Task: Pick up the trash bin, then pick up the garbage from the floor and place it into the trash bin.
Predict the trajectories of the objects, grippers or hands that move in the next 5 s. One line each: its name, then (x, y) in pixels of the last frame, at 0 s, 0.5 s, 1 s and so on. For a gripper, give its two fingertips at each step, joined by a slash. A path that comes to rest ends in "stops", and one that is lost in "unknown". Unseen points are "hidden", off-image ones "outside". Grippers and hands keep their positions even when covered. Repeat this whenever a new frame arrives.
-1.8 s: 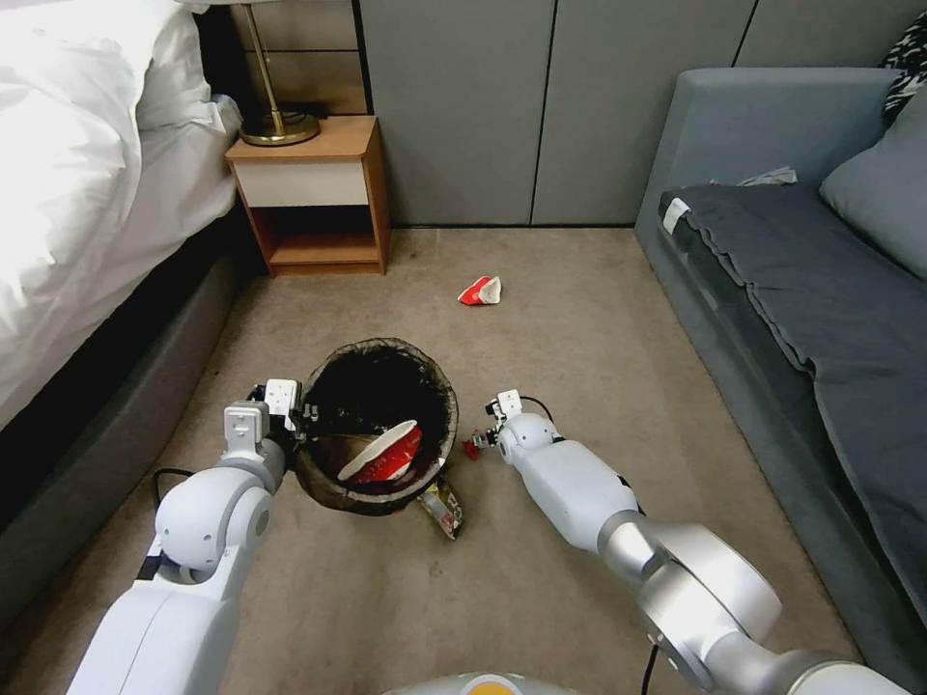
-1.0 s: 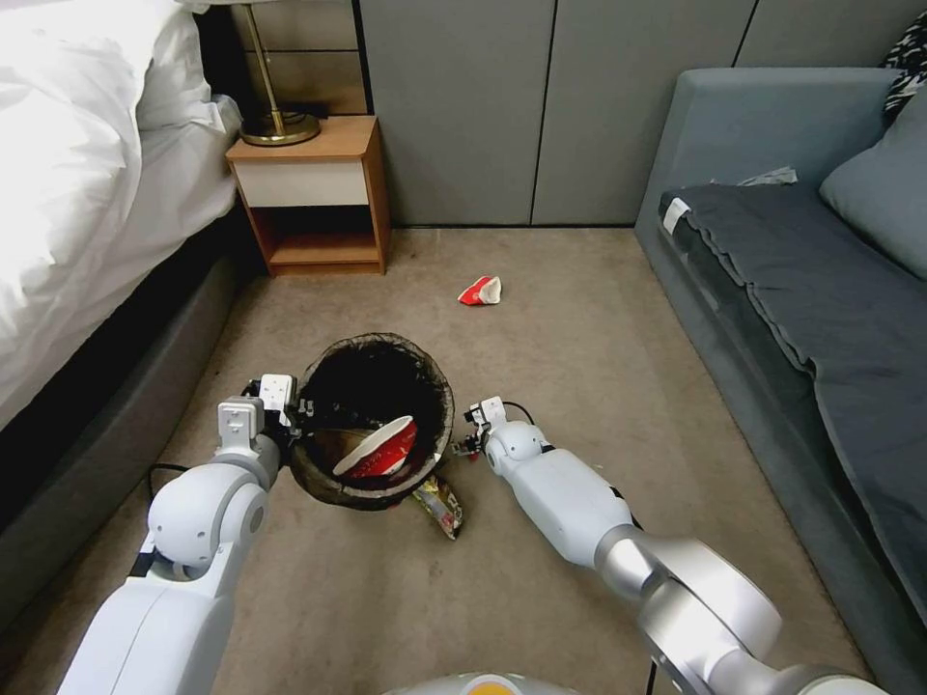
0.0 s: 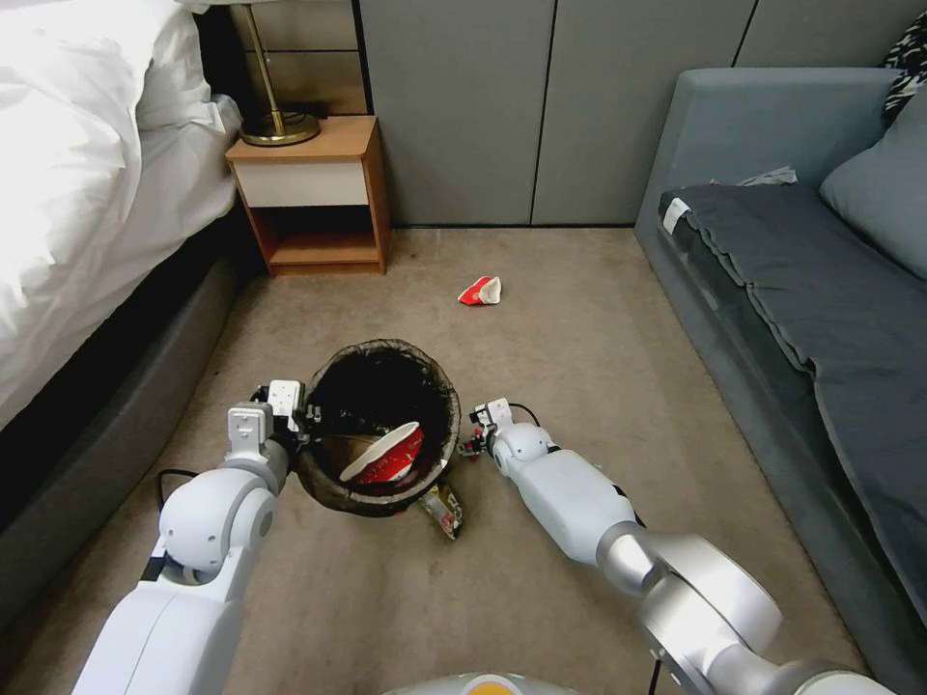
black lined trash bin: (378, 427) (378, 424) (379, 425) (374, 418) (367, 407) stops
small red wrapper: (474, 447) (477, 445) (481, 447) (476, 436) (477, 378) (511, 285) (518, 221) (411, 278) (375, 309) (356, 333) (348, 414)
robot's left gripper: (314, 393)/(314, 393) (315, 390)/(315, 390) (317, 392)/(318, 392) (314, 389)/(314, 389) (299, 371)/(299, 371) stops
robot's right gripper: (499, 426)/(460, 441) (490, 439)/(469, 447) (480, 446)/(480, 447) (478, 446)/(478, 446) (445, 364)/(445, 364) (523, 260)/(523, 260) (499, 221)/(499, 221) (387, 285)/(387, 285) (383, 353)/(383, 353) (350, 369)/(349, 369) (356, 359)/(329, 364)

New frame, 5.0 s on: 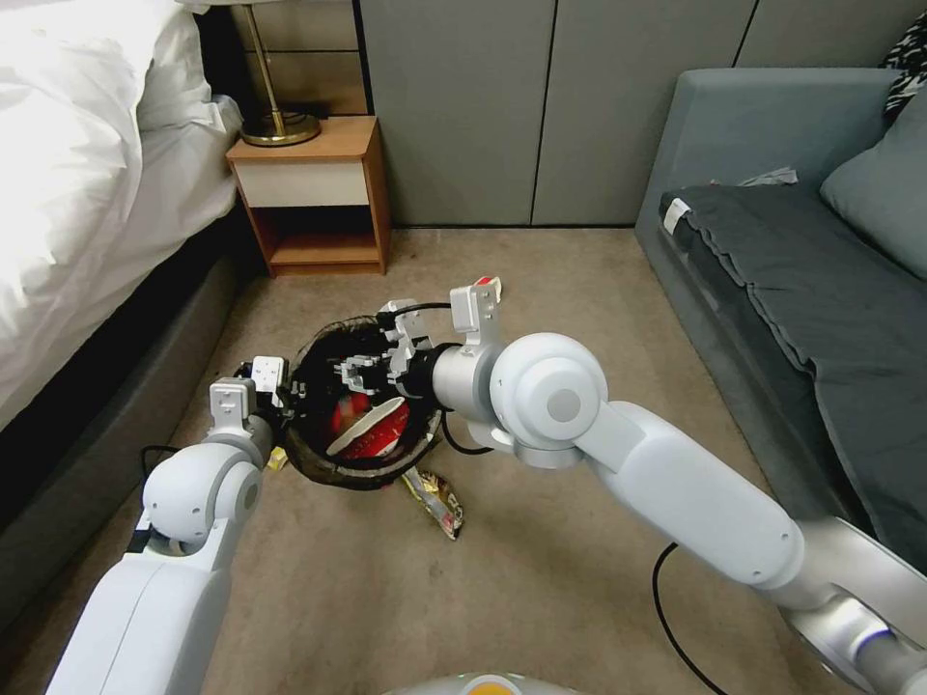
robot's right gripper: (356, 359)/(329, 364) (378, 355)/(316, 367) (530, 190)/(461, 197) (662, 308)/(598, 317) (575, 405)/(525, 417) (500, 426)/(455, 445) (474, 442)/(432, 464) (450, 465)/(409, 490) (436, 481)/(395, 510) (455, 483)/(415, 510) (466, 476)/(427, 503)

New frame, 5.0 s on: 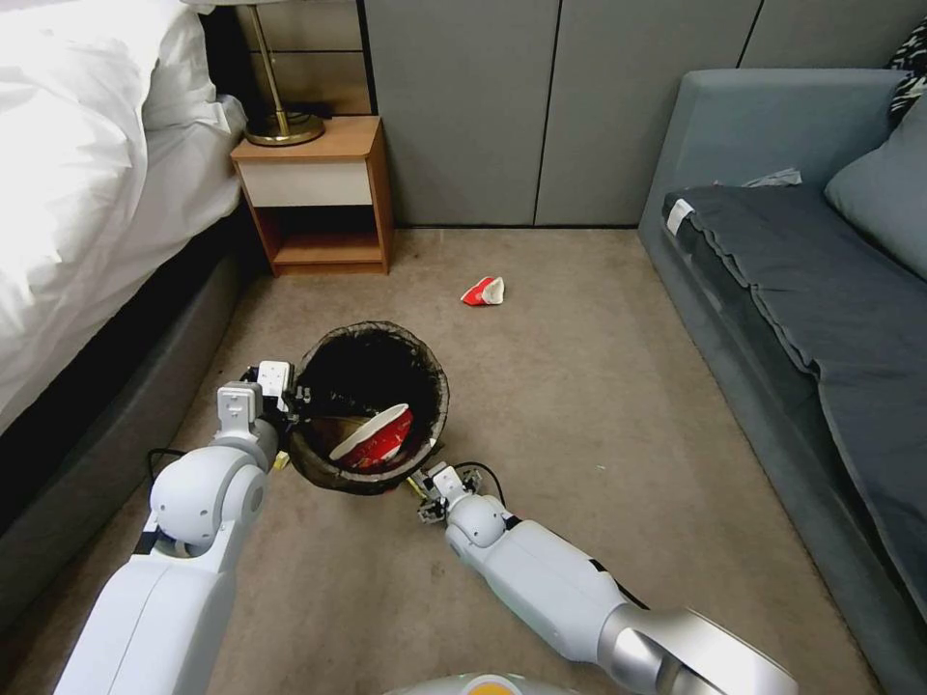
black lined trash bin: (366, 408) (365, 401) (361, 389) (358, 379) (356, 379) stops
long yellow snack wrapper: (436, 501) (437, 497) (442, 488) (449, 485) (455, 460) (537, 377) (597, 298) (558, 223) (428, 219) (363, 272) (357, 317)
robot's left gripper: (304, 375)/(304, 375) (300, 367)/(301, 367) (294, 356)/(295, 356) (289, 344)/(289, 344) (287, 345)/(287, 345) (289, 350)/(290, 350) stops
robot's right gripper: (466, 476)/(427, 503) (456, 482)/(430, 501) (453, 486)/(444, 493) (457, 484)/(457, 484) (465, 461)/(465, 461) (531, 367)/(531, 367) (628, 291)/(627, 291) (559, 225)/(558, 225) (429, 216)/(429, 216) (355, 282)/(355, 282) (361, 321)/(360, 321)

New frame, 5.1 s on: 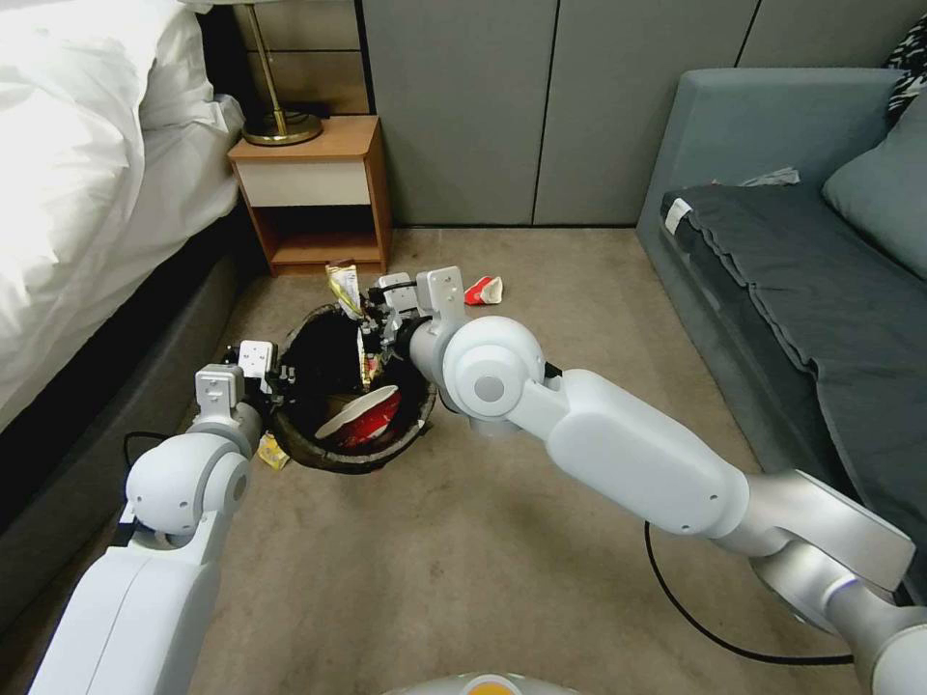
long yellow snack wrapper: (358, 324) (365, 387) (356, 401) (354, 396) (347, 397) stops
crushed red paper cup: (481, 291) (481, 291) (481, 291) (481, 291) (481, 291) (481, 291) (482, 292) (483, 299) (483, 310) (482, 327) (483, 350)
robot's right gripper: (367, 324)/(359, 325) (387, 320)/(345, 329) (401, 321)/(337, 334) (530, 191)/(464, 196) (788, 216)/(703, 215) (782, 288)/(699, 282) (772, 310)/(693, 301) (772, 314)/(694, 304) (772, 318)/(695, 308) (767, 322)/(691, 312) (764, 322)/(688, 313)

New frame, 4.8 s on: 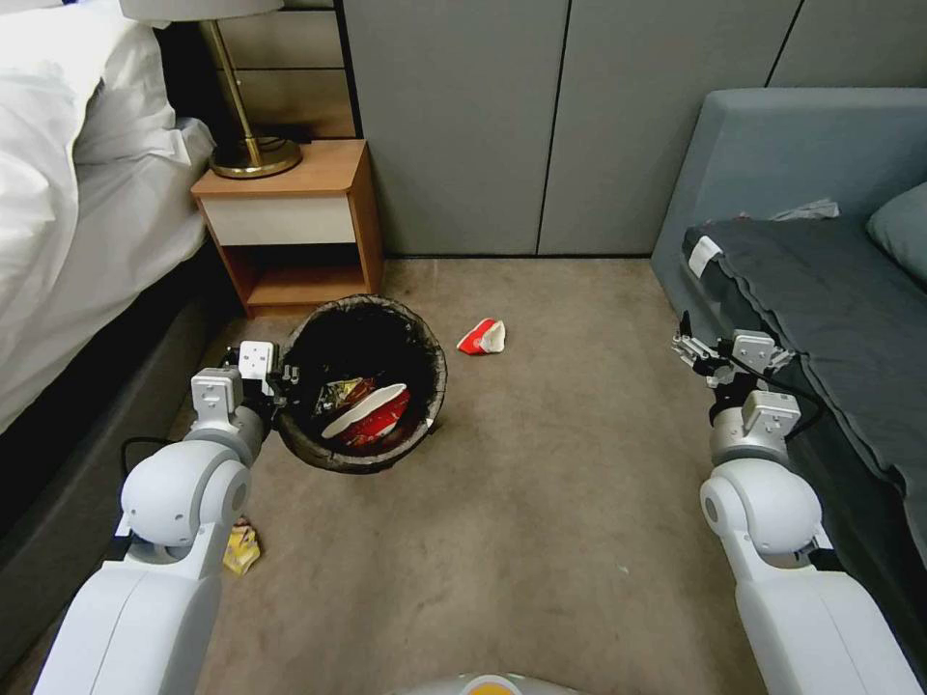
crushed red paper cup: (482, 337) (485, 369) (487, 401) (488, 416) stops

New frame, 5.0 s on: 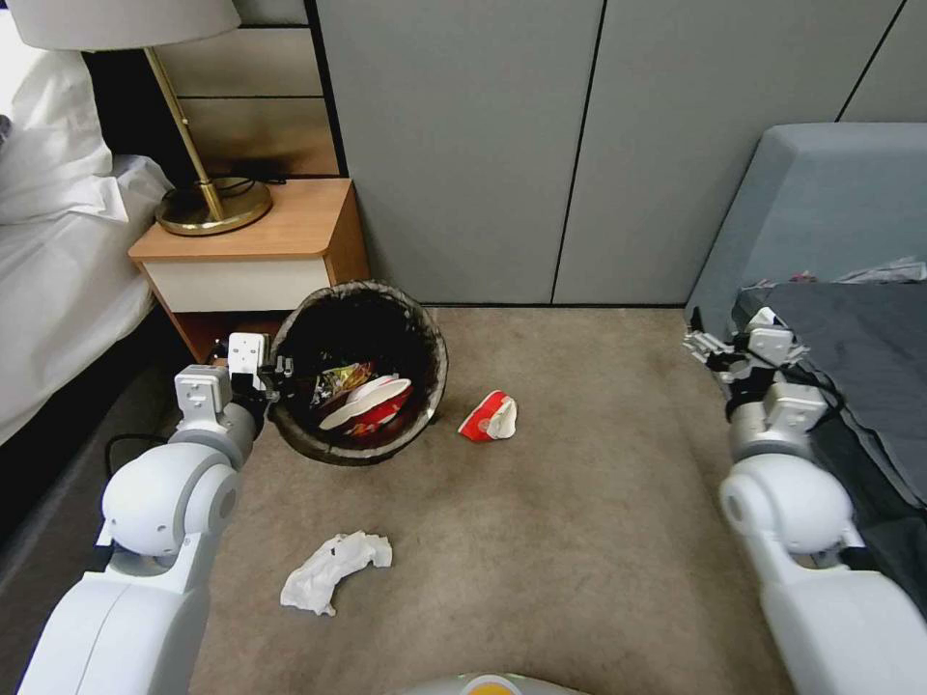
black lined trash bin: (358, 372) (359, 373) (360, 374) (361, 377) (362, 383) (366, 387) (368, 392) stops
small red wrapper: (358, 376) (359, 378) (361, 380) (361, 383) (362, 387) (366, 393) stops
long yellow snack wrapper: (340, 387) (341, 388) (343, 389) (343, 391) (344, 396) (348, 401) stops
robot's left gripper: (285, 340)/(285, 340) (291, 337)/(291, 337) (290, 339)/(290, 339) (288, 342)/(288, 342) (290, 348)/(290, 348) (294, 353)/(294, 353) (297, 356)/(298, 356) stops
robot's right gripper: (778, 318)/(700, 308) (764, 302)/(688, 300) (631, 308)/(575, 316) (528, 331)/(481, 337) (530, 367)/(485, 373) (517, 385)/(475, 391) (524, 392)/(483, 396) (532, 408)/(490, 411) (527, 419)/(490, 423) (511, 418)/(497, 420) (505, 415)/(504, 415)

